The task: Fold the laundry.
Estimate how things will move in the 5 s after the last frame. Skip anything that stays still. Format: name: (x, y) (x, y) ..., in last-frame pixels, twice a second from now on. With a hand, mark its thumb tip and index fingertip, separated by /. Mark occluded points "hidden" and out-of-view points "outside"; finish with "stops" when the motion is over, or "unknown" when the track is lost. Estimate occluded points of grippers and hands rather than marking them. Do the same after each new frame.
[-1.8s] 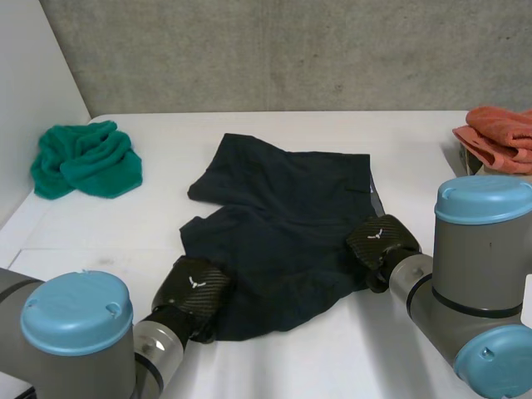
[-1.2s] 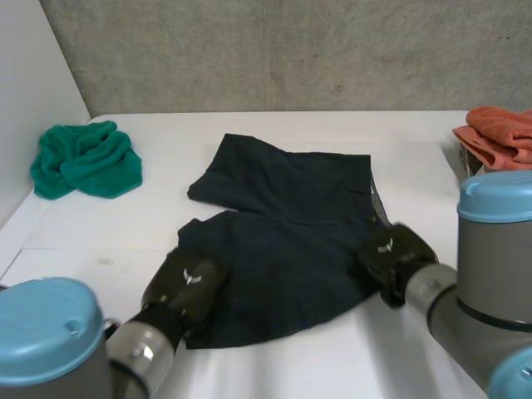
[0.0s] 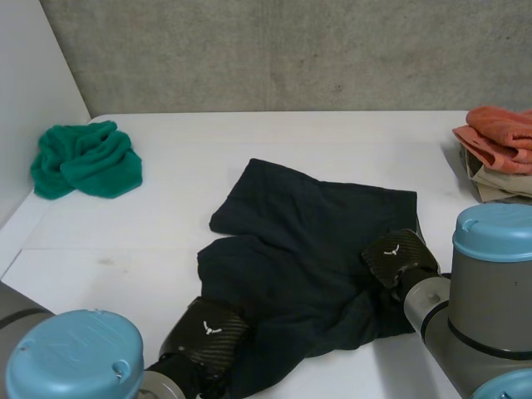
black shorts: (303, 273) (316, 252) (314, 273) (318, 241) (320, 229) (323, 234) (318, 236) (311, 235) (309, 238) (306, 238) (323, 204)
left robot hand: (229, 372)/(247, 337) (228, 308)/(234, 268) (245, 308)/(262, 266) (258, 213)/(271, 151) (241, 191)/(257, 130) (229, 208)/(245, 127) (233, 173)/(248, 78) (266, 200)/(280, 125) (285, 213)/(314, 137) (291, 192)/(344, 94) (305, 217)/(379, 110)
right robot hand: (384, 297)/(368, 269) (396, 293)/(381, 263) (416, 293)/(400, 268) (400, 209)/(385, 154) (409, 285)/(394, 226) (387, 241)/(371, 197) (354, 203)/(324, 135) (353, 224)/(328, 159) (358, 269)/(335, 201) (349, 290)/(324, 216) (349, 230)/(338, 186)

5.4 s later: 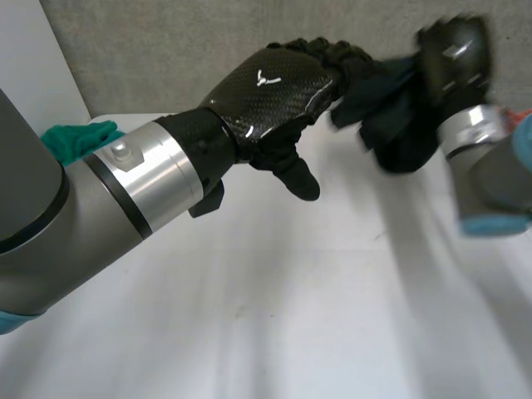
black shorts: (399, 108) (477, 122) (505, 126) stops
green towel: (87, 160) (87, 160) (87, 160) (87, 160) (87, 160) (87, 160) (87, 160) (87, 159) (170, 208) (274, 270) (316, 295)
left robot hand: (313, 195)/(382, 68) (316, 196)/(386, 74) (325, 184)/(398, 50) (174, 136)/(204, 29) (85, 159)/(87, 105) (78, 127)/(78, 74) (80, 149)/(83, 94) (85, 170)/(88, 140) (154, 201)/(169, 158) (240, 237)/(271, 168) (203, 296)/(238, 219)
right robot hand: (424, 104)/(414, 58) outside outside (441, 137)/(417, 40) (411, 220)/(384, 138) (408, 250)/(379, 173) (408, 254)/(379, 178) (408, 257)/(378, 181) (415, 257)/(388, 181) (424, 258)/(401, 181) (429, 333)/(390, 256)

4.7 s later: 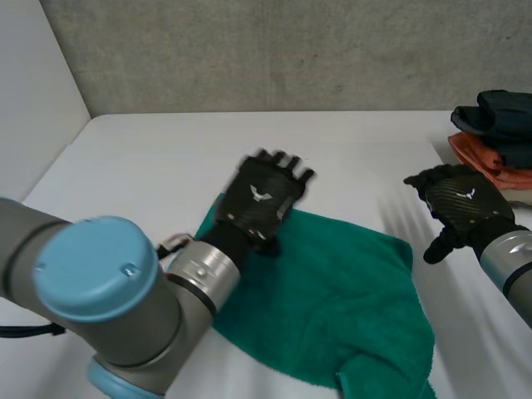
green towel: (316, 295) (322, 288) (335, 259) (296, 246) (300, 244) (304, 241) (308, 226) (300, 223) (292, 220) (290, 215) (297, 205)
left robot hand: (274, 251)/(312, 172) (176, 296)/(206, 228) (168, 236)/(183, 198) (180, 226)/(193, 188) (176, 233)/(194, 162) (206, 260)/(229, 206) (202, 223)/(215, 193) (189, 223)/(201, 195) (176, 223)/(186, 196) (158, 213)/(167, 188) (131, 190)/(140, 165)
right robot hand: (428, 259)/(406, 180) (434, 328)/(395, 260) (436, 204)/(417, 169) (376, 173)/(354, 142) (409, 197)/(381, 135) (445, 238)/(419, 191) (438, 215)/(423, 192) (424, 219)/(409, 197) (410, 224)/(395, 201) (414, 215)/(396, 193) (442, 186)/(421, 165)

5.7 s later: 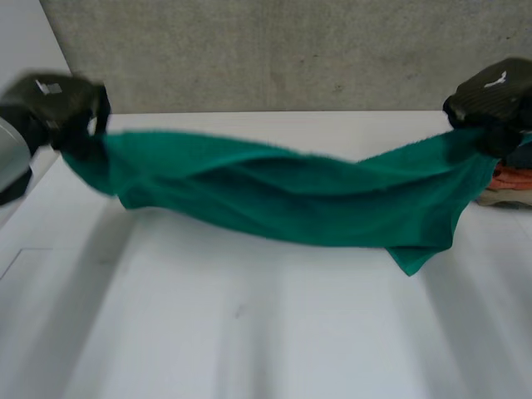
green towel: (308, 191) (287, 42) (284, 138) (281, 214) (282, 214) (287, 210) (290, 208) (293, 206) (299, 281) (301, 239) (301, 239)
left robot hand: (93, 156)/(101, 133) outside outside (129, 245)/(146, 189) (117, 287)/(138, 236) (134, 265)/(154, 226) (142, 249)/(158, 218) (150, 233)/(161, 210) (111, 340)/(130, 312) (150, 214)/(160, 190) (159, 209)/(172, 145)
right robot hand: (482, 146)/(455, 126) outside outside (422, 262)/(400, 207) (442, 274)/(424, 236) (429, 256)/(414, 239) (431, 258)/(416, 241) (434, 261)/(417, 243) (474, 308)/(451, 285) (420, 195)/(408, 175) (441, 211)/(417, 153)

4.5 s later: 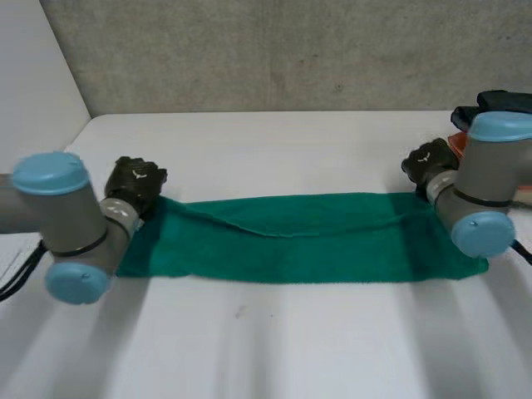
green towel: (301, 239) (301, 239) (301, 239) (301, 239) (301, 239) (301, 238) (299, 234) (299, 234) (293, 238) (288, 243) (280, 246)
left robot hand: (150, 214)/(160, 190) (159, 209)/(172, 145) (170, 219)/(190, 152) (172, 225)/(193, 157) (175, 227)/(193, 158) (175, 227)/(193, 157) (175, 226)/(193, 156) (176, 231)/(194, 158) (195, 227)/(215, 152) (215, 223)/(236, 146) (224, 222)/(245, 143)
right robot hand: (420, 195)/(408, 175) (441, 211)/(417, 153) (446, 228)/(430, 195) (432, 213)/(423, 200) (429, 221)/(418, 197) (431, 199)/(423, 187) (423, 199)/(411, 145) (465, 259)/(452, 233) (420, 265)/(401, 224) (374, 270)/(349, 216) (343, 271)/(314, 208)

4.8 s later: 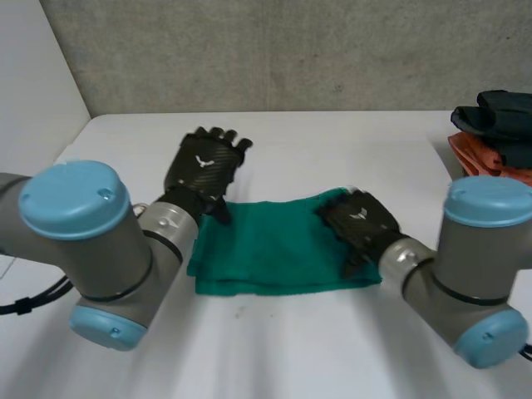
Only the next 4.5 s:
black shorts: (505, 126) (505, 126) (505, 126) (505, 126) (505, 126) (505, 126) (505, 129) (505, 143) (503, 145) (500, 145)
green towel: (284, 245) (273, 248) (262, 251) (251, 254) (250, 253) (270, 209) (389, 72) (496, 105) (514, 111) (510, 110)
left robot hand: (226, 221)/(249, 142) (220, 224)/(240, 144) (214, 226)/(231, 147) (209, 229)/(223, 149) (273, 205)/(337, 108) (271, 203)/(334, 106) (268, 176)/(331, 66) (272, 180)/(332, 70) (211, 101)/(264, 35) (150, 21)/(195, 0)
right robot hand: (347, 273)/(318, 211) (338, 267)/(308, 204) (329, 261)/(298, 197) (320, 255)/(288, 190) (285, 305)/(249, 245) (297, 238)/(274, 201) (395, 73)/(378, 37) outside outside outside

